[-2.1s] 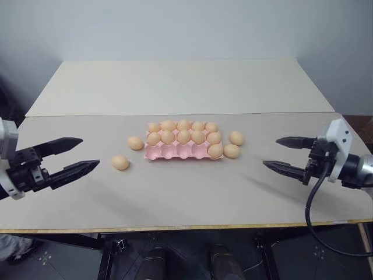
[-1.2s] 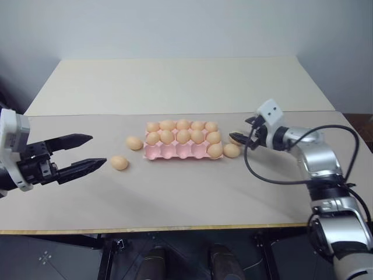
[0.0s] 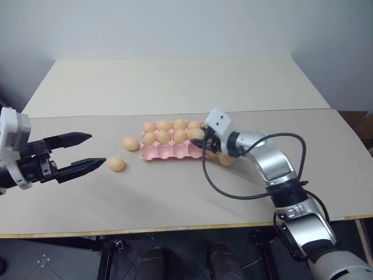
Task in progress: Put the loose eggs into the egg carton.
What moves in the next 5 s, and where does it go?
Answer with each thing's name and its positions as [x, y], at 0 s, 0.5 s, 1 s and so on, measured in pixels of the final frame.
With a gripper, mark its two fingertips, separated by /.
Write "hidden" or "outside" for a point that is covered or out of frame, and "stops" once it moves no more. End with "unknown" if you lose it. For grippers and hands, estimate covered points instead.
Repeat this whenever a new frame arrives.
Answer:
beige egg: [197, 136] [198, 149] [199, 150] [198, 150] [197, 150] [197, 150] [197, 150] [199, 150] [200, 150] stops
beige egg: [226, 158] [229, 158] [230, 158] [228, 158] [216, 149] [200, 137] [186, 144] [183, 150] [184, 150] stops
beige egg: [115, 164] [118, 163] [120, 162] [119, 163] [118, 163] [117, 163] [118, 163] [119, 163] [121, 162] [124, 161] [125, 157]
beige egg: [131, 144] [133, 143] [135, 143] [134, 143] [133, 143] [132, 143] [133, 143] [134, 143] [136, 142] stops
left gripper: [92, 135]/[106, 159] [91, 139]/[105, 163] [88, 144]/[101, 168] [86, 148]/[99, 173] [86, 147]/[100, 171] [88, 147]/[102, 171] [88, 148]/[101, 172] [88, 150]/[103, 173] [91, 155]/[110, 172] [115, 153]/[136, 160] [120, 153]/[136, 157]
right gripper: [201, 128]/[189, 140] [223, 128]/[208, 146] [239, 132]/[225, 153] [241, 148]/[228, 167] [221, 139]/[209, 155] [201, 128]/[190, 143] [196, 120]/[183, 138] [212, 112]/[197, 135] [256, 137]/[244, 162] [258, 134]/[244, 158] [264, 130]/[247, 153]

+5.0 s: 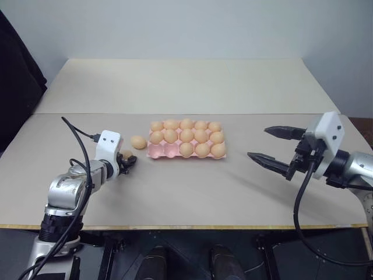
beige egg: [125, 157] [140, 136] [171, 149] [170, 150] [171, 150] [171, 150] [170, 150] [171, 149] [172, 149] [170, 149] [168, 150]
beige egg: [138, 142] [140, 142] [138, 142] hidden [139, 142] [138, 142] [136, 143] [130, 143] [144, 127] [152, 143] [152, 150]
left gripper: [120, 153]/[136, 157] [135, 129]/[153, 138] [173, 134]/[188, 146] [123, 135]/[141, 152] [87, 139]/[106, 156] [117, 126]/[136, 136] [130, 130]/[147, 138] [127, 136]/[142, 142] [144, 119]/[159, 127] [153, 130]/[165, 141] [122, 111]/[140, 127]
right gripper: [264, 130]/[247, 153] [265, 132]/[247, 155] [266, 132]/[246, 154] [264, 130]/[245, 152] [262, 128]/[244, 150] [260, 128]/[242, 149] [261, 126]/[242, 148] [262, 122]/[242, 143] stops

